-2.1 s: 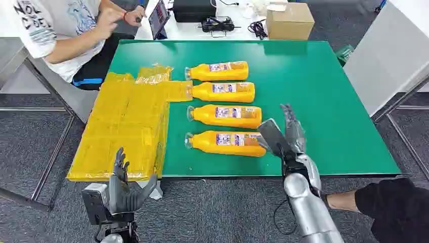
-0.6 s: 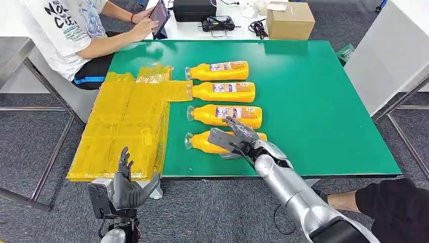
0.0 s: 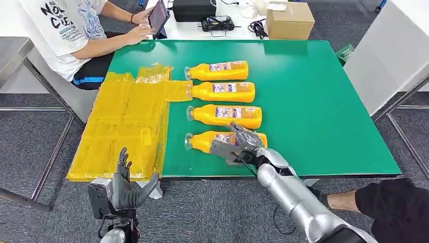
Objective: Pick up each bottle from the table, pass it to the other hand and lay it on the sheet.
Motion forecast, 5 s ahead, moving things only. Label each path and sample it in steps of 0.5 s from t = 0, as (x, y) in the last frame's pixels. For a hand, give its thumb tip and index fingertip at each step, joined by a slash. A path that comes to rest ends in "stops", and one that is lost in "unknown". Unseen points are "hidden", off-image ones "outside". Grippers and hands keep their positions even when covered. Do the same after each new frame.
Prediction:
orange juice bottle: (227, 143) (231, 142) (234, 141) (229, 142) (227, 141) (222, 128) (271, 107) (249, 130) (211, 148) (168, 166) (160, 175)
left robot hand: (157, 174)/(125, 148) (155, 174)/(123, 149) (154, 174)/(121, 151) (155, 175)/(123, 152) (156, 177)/(123, 152) (153, 179)/(122, 155) (149, 179)/(117, 158) (158, 178)/(157, 156) (167, 183)/(166, 155) (173, 184)/(165, 151) (170, 182)/(162, 144)
right robot hand: (227, 162)/(229, 124) (240, 162)/(241, 128) (253, 163)/(253, 131) (255, 162)/(252, 134) (252, 162)/(251, 134) (244, 152)/(251, 126) (265, 146)/(295, 118) (243, 165)/(271, 140) (216, 182)/(236, 156) (189, 200)/(196, 164) (182, 208)/(186, 171)

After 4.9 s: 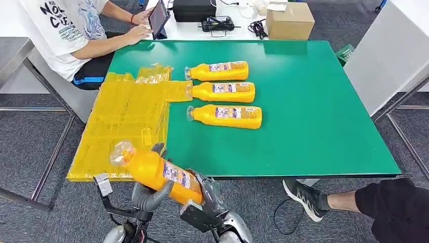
orange juice bottle: (160, 174) (159, 179) (159, 182) (161, 183) (142, 166) (106, 119) (106, 99) (120, 108) (120, 126) (118, 138) (119, 143)
left robot hand: (171, 182)/(162, 144) (168, 183)/(161, 144) (163, 185)/(164, 160) (166, 185)/(165, 162) (149, 167)/(143, 146) (128, 121)/(104, 98) (127, 109)/(121, 81) (136, 121)/(141, 96) (132, 143)/(140, 116) (131, 155)/(140, 128) (134, 158)/(144, 132)
right robot hand: (182, 208)/(187, 171) (181, 209)/(184, 174) (181, 212)/(184, 177) (184, 212)/(191, 169) (200, 180)/(222, 142) (235, 175)/(247, 123) (236, 171)/(240, 115) (227, 170)/(225, 115) (217, 171)/(212, 118) (210, 171)/(202, 122) (206, 171)/(198, 124)
human hand on the left: (146, 28)/(153, 31) (133, 21)/(137, 27) outside outside outside outside outside (103, 18)/(114, 22) (129, 21)/(138, 24) (146, 18)/(155, 22) (147, 16)/(156, 20)

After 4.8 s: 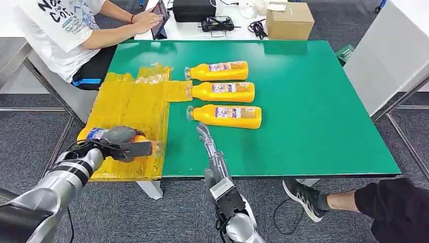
orange juice bottle: (119, 143) (119, 144) (120, 145) (120, 145) (120, 145) (121, 132) (131, 72) (132, 72) (133, 72) stops
orange juice bottle: (225, 116) (225, 116) (225, 116) (225, 116) (225, 116) (225, 116) (225, 116) (227, 139) (227, 148) stops
left robot hand: (131, 159)/(142, 133) (137, 157)/(148, 130) (142, 155)/(154, 126) (141, 111)/(135, 97) (123, 102)/(112, 94) (143, 122)/(116, 107) (161, 144)/(135, 119) (164, 146)/(140, 119) (166, 148)/(142, 121) (164, 150)/(139, 124) (160, 152)/(136, 128)
right robot hand: (207, 171)/(199, 124) (205, 170)/(197, 124) (203, 169)/(195, 125) (202, 168)/(198, 125) (210, 162)/(213, 120) (241, 124)/(267, 97) (253, 118)/(278, 88) (242, 118)/(266, 86) (229, 115)/(251, 77) (212, 127)/(227, 85) (211, 143)/(219, 102)
human hand on the left: (151, 13)/(162, 17) (139, 21)/(148, 25) (127, 30)/(133, 34) (115, 34)/(119, 38) (125, 75)/(132, 71) (86, 131)/(111, 121) (135, 54)/(139, 77) (190, 117)/(188, 133) (183, 97)/(180, 107) (145, 64)/(142, 72) (124, 49)/(124, 55)
human hand on the right: (147, 14)/(153, 9) (147, 15)/(153, 9) (147, 15)/(153, 9) (147, 15)/(153, 9) (147, 15)/(153, 9) (147, 15)/(153, 9) (147, 15)/(153, 9) (132, 25)/(139, 20) (119, 24)/(127, 20) (111, 14)/(118, 10) (123, 8)/(130, 4)

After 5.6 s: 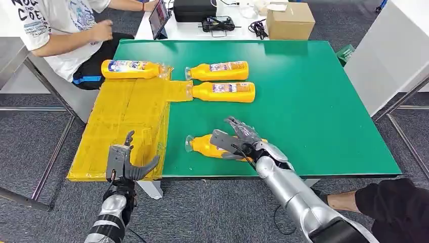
orange juice bottle: (227, 147) (227, 147) (228, 146) (229, 146) (229, 144) (229, 117) (264, 102) (288, 99) (238, 126) (186, 157) (171, 165)
left robot hand: (158, 156)/(133, 132) (159, 156)/(134, 132) (160, 157)/(135, 132) (159, 157)/(134, 133) (160, 158)/(135, 134) (159, 162)/(134, 138) (166, 162)/(145, 136) (171, 161)/(153, 134) (175, 164)/(164, 130) (178, 167)/(173, 128) (179, 170)/(173, 129)
right robot hand: (222, 156)/(227, 119) (226, 159)/(228, 123) (233, 160)/(233, 125) (239, 162)/(236, 127) (241, 161)/(237, 133) (239, 143)/(249, 115) (260, 131)/(286, 104) (274, 127)/(309, 103) (237, 156)/(261, 127) (194, 187)/(206, 153) (180, 194)/(189, 159)
human hand on the left: (107, 22)/(113, 23) (111, 52)/(108, 60) (111, 59)/(107, 68) (111, 60)/(107, 68) (111, 60)/(107, 68) (111, 59)/(107, 68) (110, 60)/(107, 69) (110, 60)/(107, 69) (110, 60)/(107, 69) (110, 60)/(107, 69) (106, 33)/(108, 41)
human hand on the right: (151, 6)/(158, 1) (151, 6)/(158, 1) (104, 4)/(109, 1) (103, 2)/(109, 1) (107, 3)/(113, 1) (127, 24)/(135, 22) (135, 35)/(143, 32) stops

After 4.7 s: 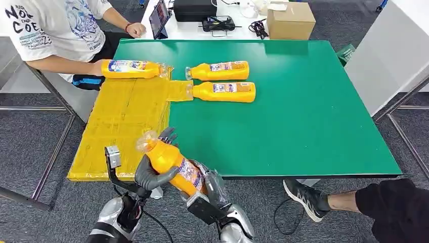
orange juice bottle: (174, 166) (170, 165) (168, 163) (165, 164) (157, 159) (141, 142) (122, 119) (103, 97) (105, 100) (111, 110) (120, 134)
orange juice bottle: (222, 92) (222, 92) (228, 99) (232, 136) (232, 148) stops
orange juice bottle: (218, 71) (218, 71) (218, 71) (218, 71) (218, 71) (219, 78) (222, 91) (225, 103) stops
left robot hand: (178, 168)/(174, 128) (179, 170)/(173, 130) (177, 170)/(177, 134) (173, 171)/(174, 140) (165, 160)/(159, 133) (152, 143)/(147, 117) (139, 125)/(138, 99) (126, 108)/(130, 81) (127, 114)/(135, 87) (131, 124)/(139, 98) (133, 146)/(145, 121)
right robot hand: (182, 195)/(192, 160) (178, 193)/(188, 159) (176, 192)/(185, 157) (173, 192)/(183, 157) (174, 188)/(189, 147) (187, 180)/(203, 130) (208, 169)/(219, 114) (229, 159)/(235, 98) (230, 158)/(232, 97) (227, 159)/(227, 98) (218, 158)/(212, 105)
human hand on the left: (110, 60)/(107, 69) (103, 15)/(109, 23) (193, 76)/(192, 89) (214, 128)/(212, 144) (211, 96)/(209, 111) (187, 52)/(187, 65) (150, 30)/(152, 39) (113, 7)/(117, 13) (98, 12)/(104, 15) (103, 28)/(108, 36) (112, 57)/(107, 66)

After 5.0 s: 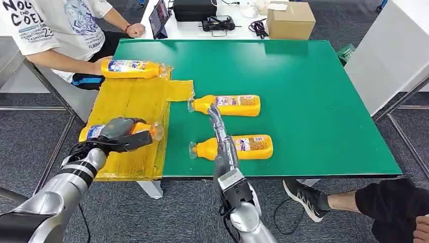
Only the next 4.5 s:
orange juice bottle: (120, 134) (119, 134) (121, 143) (123, 144) (123, 144) (124, 131) (132, 81) stops
left robot hand: (133, 146)/(145, 121) (133, 148)/(145, 122) (137, 158)/(147, 126) (145, 151)/(146, 119) (138, 125)/(128, 104) (105, 102)/(87, 91) (111, 115)/(80, 99) (140, 131)/(108, 107) (149, 131)/(120, 105) (152, 132)/(124, 106)
right robot hand: (218, 158)/(212, 105) (214, 158)/(206, 107) (210, 158)/(202, 110) (205, 157)/(196, 112) (201, 156)/(197, 112) (197, 153)/(204, 114) (212, 152)/(225, 116) (229, 154)/(230, 117) (232, 156)/(229, 119) (239, 162)/(230, 127)
human hand on the left: (112, 57)/(107, 66) (109, 60)/(106, 69) (109, 60)/(106, 69) (109, 63)/(105, 73) (91, 93)/(93, 102) (92, 124)/(87, 137) (106, 71)/(101, 83) (95, 57)/(96, 64) (103, 62)/(101, 68) (103, 61)/(101, 68)
human hand on the right: (135, 36)/(143, 33) (135, 36)/(143, 33) (135, 36)/(143, 34) (136, 38)/(144, 35) (136, 37)/(144, 35) (135, 37)/(143, 34) (134, 32)/(142, 29) (134, 10)/(141, 5) (150, 7)/(157, 2) (149, 7)/(156, 3)

